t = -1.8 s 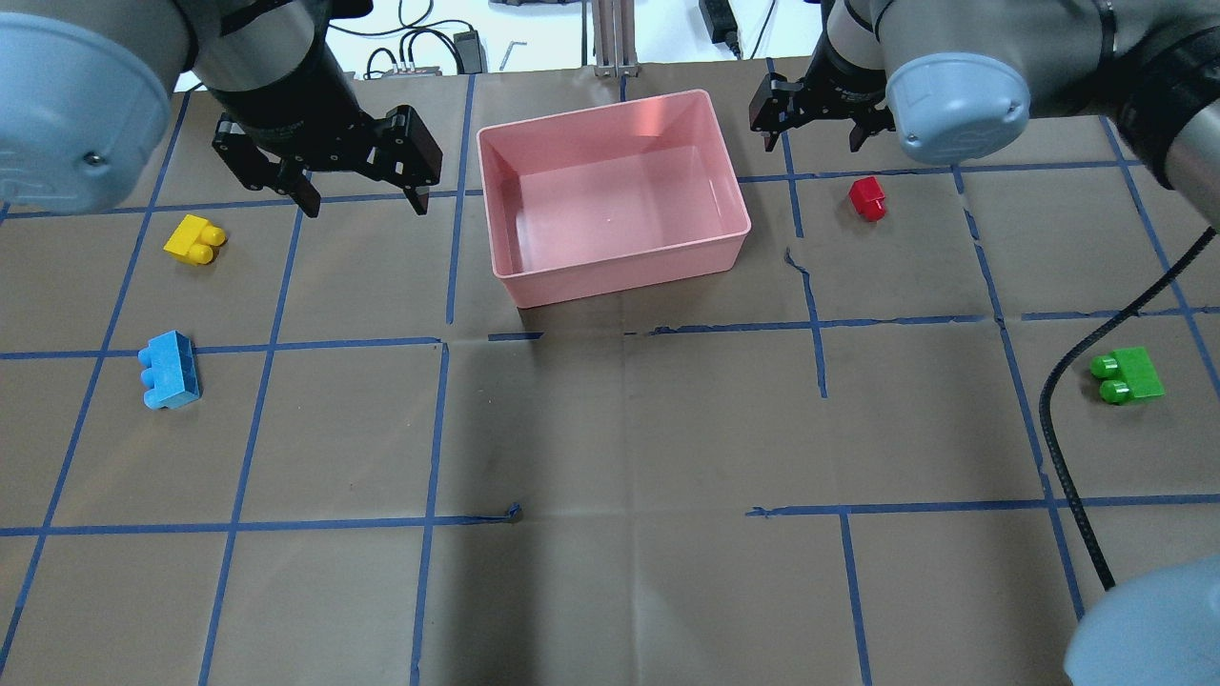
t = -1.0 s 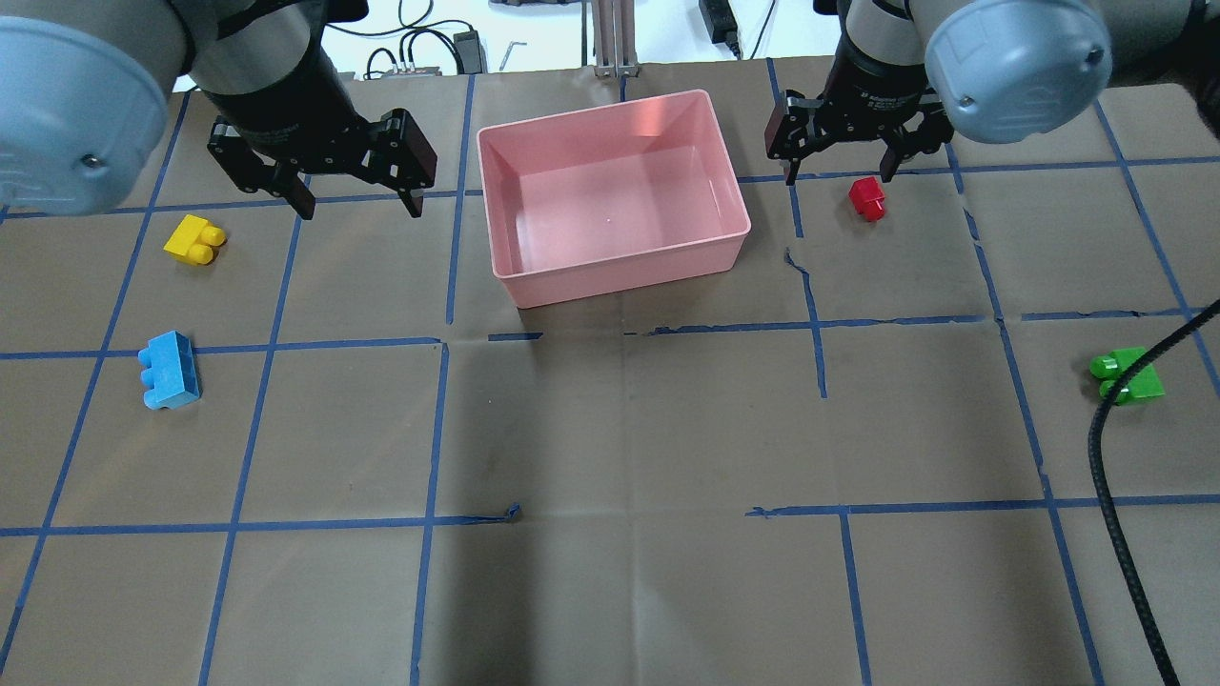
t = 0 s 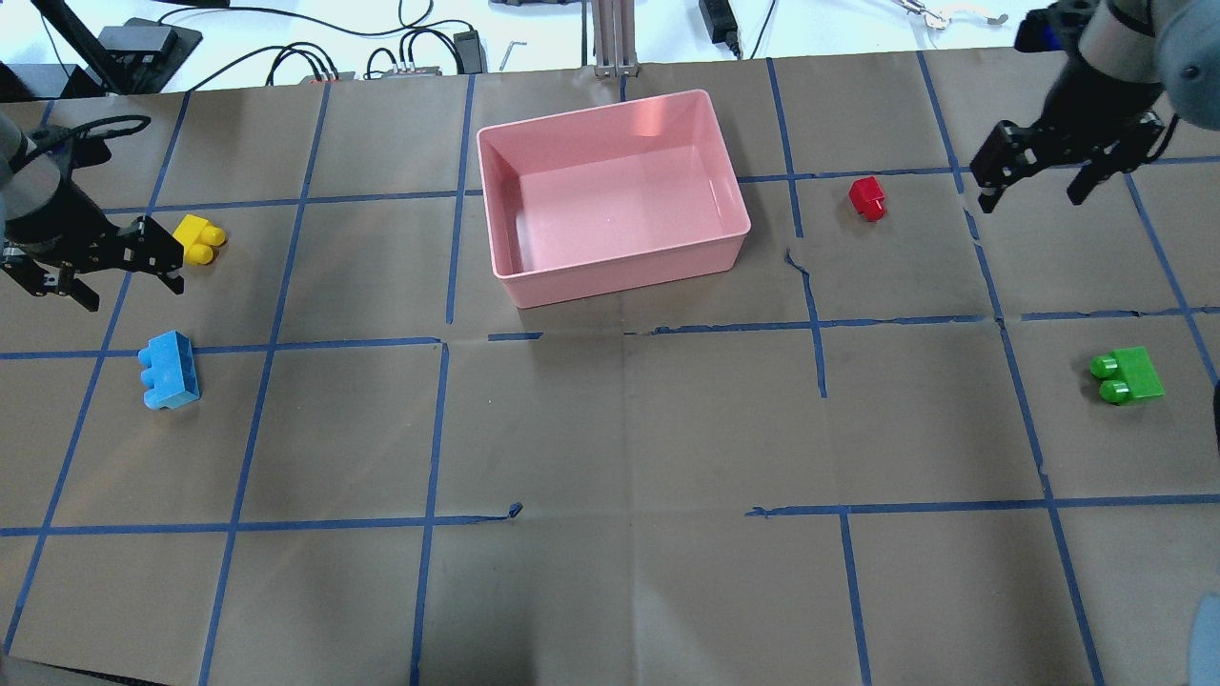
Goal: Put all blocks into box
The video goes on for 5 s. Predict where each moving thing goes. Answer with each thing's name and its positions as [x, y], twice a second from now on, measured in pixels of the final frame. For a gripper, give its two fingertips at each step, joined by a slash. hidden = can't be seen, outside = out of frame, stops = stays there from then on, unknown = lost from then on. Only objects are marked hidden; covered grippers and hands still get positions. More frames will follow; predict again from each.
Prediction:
blue block: [170, 370] [170, 370] [170, 370] [173, 370] [175, 370] [172, 371] [165, 370] [160, 354] [257, 286] [404, 194] [496, 170]
green block: [1127, 375] [1127, 375] [1127, 375] [1127, 375] [1128, 376] [1140, 374] [1152, 367] [1156, 361] [1171, 328] [1192, 279] [1193, 246]
robot's left gripper: [100, 309]/[178, 292] [116, 353]/[186, 339] [142, 362]/[207, 348] [145, 369]/[210, 356] [143, 378]/[206, 364] [137, 387]/[198, 371] [149, 385]/[192, 375] [146, 358]/[189, 352] [238, 242]/[282, 246] [377, 166]/[422, 170] [518, 183]/[560, 190]
robot's right gripper: [987, 211]/[1069, 204] [1106, 262]/[1186, 254] [1112, 330]/[1185, 323] [1088, 365]/[1156, 358] [1086, 370]/[1147, 365] [1104, 369]/[1129, 367] [1126, 355]/[1150, 353] [1139, 351]/[1142, 350] [1153, 333]/[1157, 332] [1181, 276]/[1186, 276] [1162, 210]/[1167, 210]

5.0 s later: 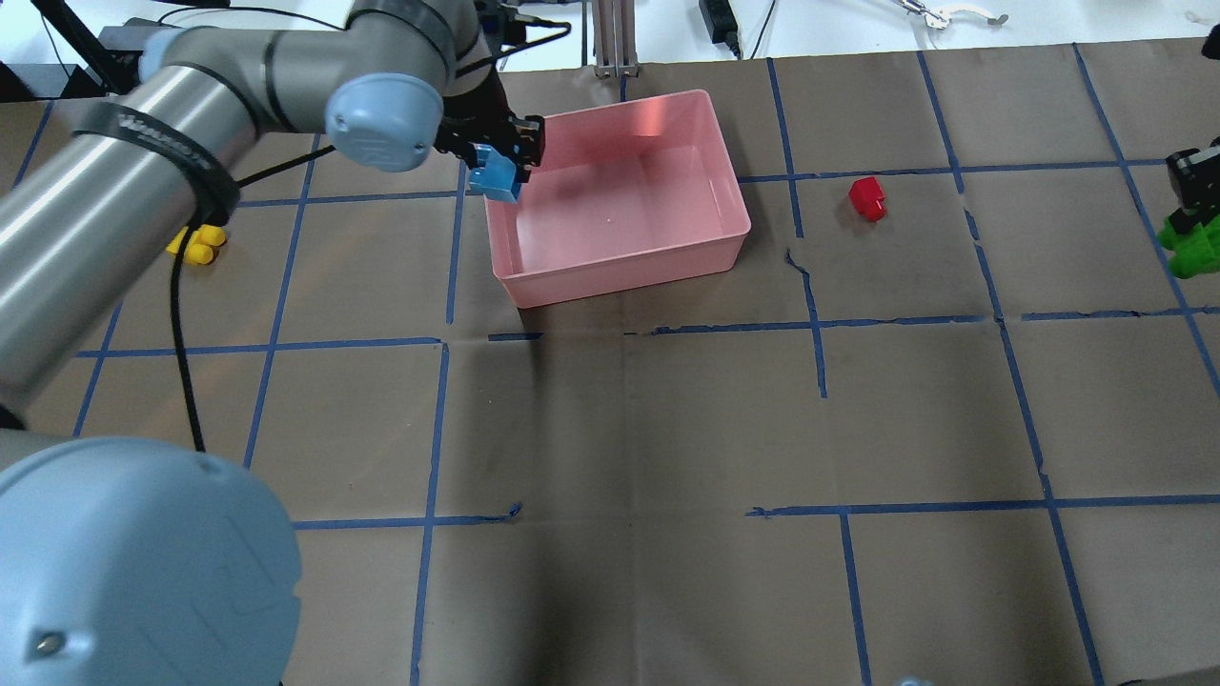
blue block: [496, 170] [550, 205] [560, 221] stops
green block: [1193, 246] [1123, 210] [1050, 187] [918, 181] [786, 175] [696, 172] stops
yellow block: [194, 240] hidden hidden hidden hidden [194, 240] [194, 240] [194, 240] [193, 225] [215, 202] [298, 170]
robot's left gripper: [518, 183]/[560, 190] [546, 195]/[591, 203] [497, 171]/[561, 180] [325, 164]/[393, 159] [186, 210]/[253, 203] [141, 226]/[199, 238] [161, 234]/[212, 254] [179, 248]/[218, 264] [177, 239]/[210, 252] [227, 199]/[264, 212] [294, 171]/[333, 185]
robot's right gripper: [1162, 210]/[1167, 210] [1102, 188]/[1107, 188] [1030, 172]/[1034, 172] [901, 155]/[906, 155] [727, 152]/[731, 153] [683, 164]/[686, 164] [658, 157]/[709, 162] [676, 132]/[748, 136] [775, 115]/[846, 112] [830, 152]/[894, 143] [841, 195]/[898, 183]

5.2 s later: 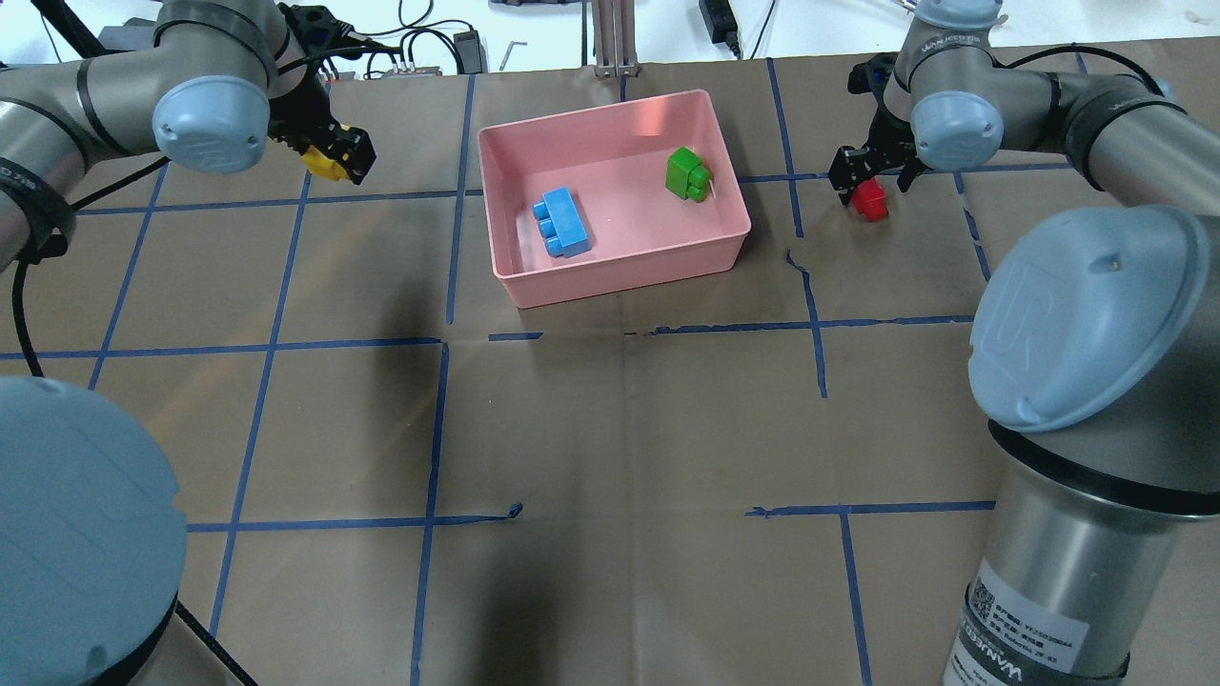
yellow block: [334, 158] [374, 158] [403, 159] [470, 161] [536, 164] [616, 194] stops
red block: [867, 198] [874, 197] [886, 187] [900, 166] [915, 145] [915, 145] [886, 145] [791, 162] [710, 181] [684, 194] [666, 222]
robot's left gripper: [318, 165]/[358, 180] [362, 164]/[404, 177] [389, 168]/[432, 179] [457, 168]/[502, 172] [528, 179]/[573, 178] [528, 178]/[593, 177] [435, 156]/[506, 153] [339, 151]/[420, 148] [279, 156]/[371, 150] [246, 163]/[343, 157] [239, 164]/[337, 159]
robot's right gripper: [843, 201]/[899, 190] [859, 198]/[884, 193] [868, 176]/[891, 171] [883, 151]/[907, 147] [893, 142]/[918, 138] [892, 142]/[918, 139] [869, 142]/[896, 140] [772, 154]/[800, 155] [690, 177]/[716, 181] [663, 166]/[709, 172] [657, 134]/[728, 143]

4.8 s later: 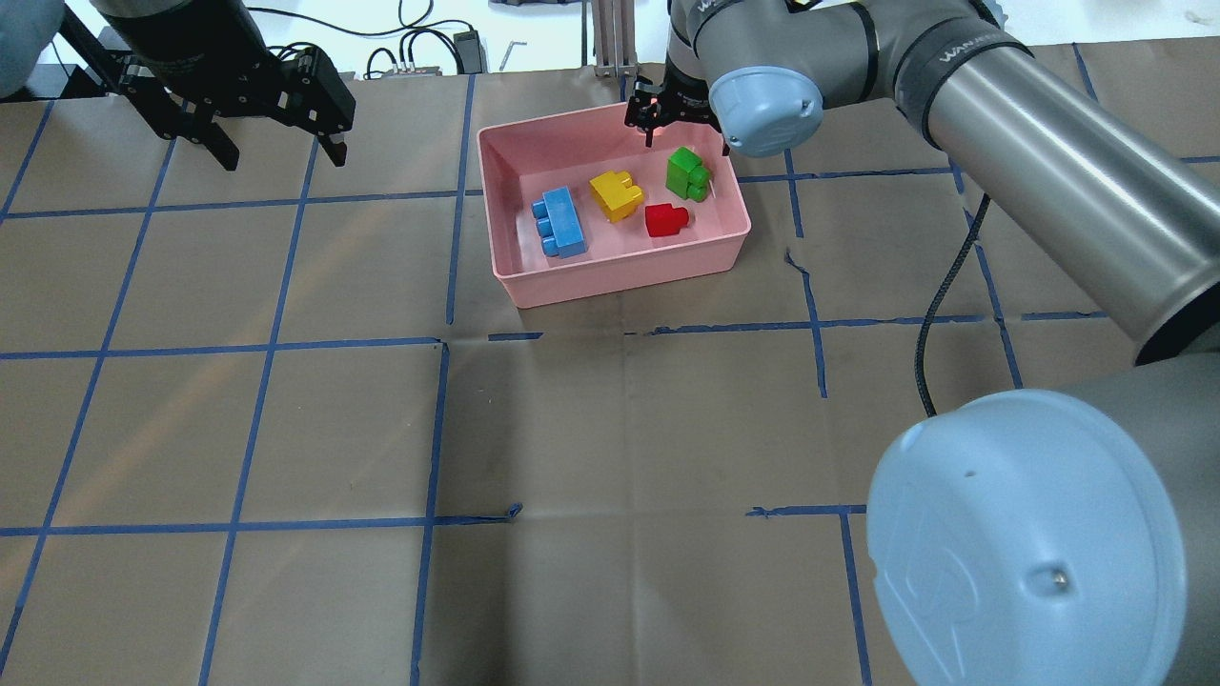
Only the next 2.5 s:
robot's right gripper: [652, 146]/[721, 155] [702, 131]/[781, 138] [800, 183]/[895, 185] [832, 268]/[936, 266] [839, 279]/[944, 275] [837, 264]/[942, 261]

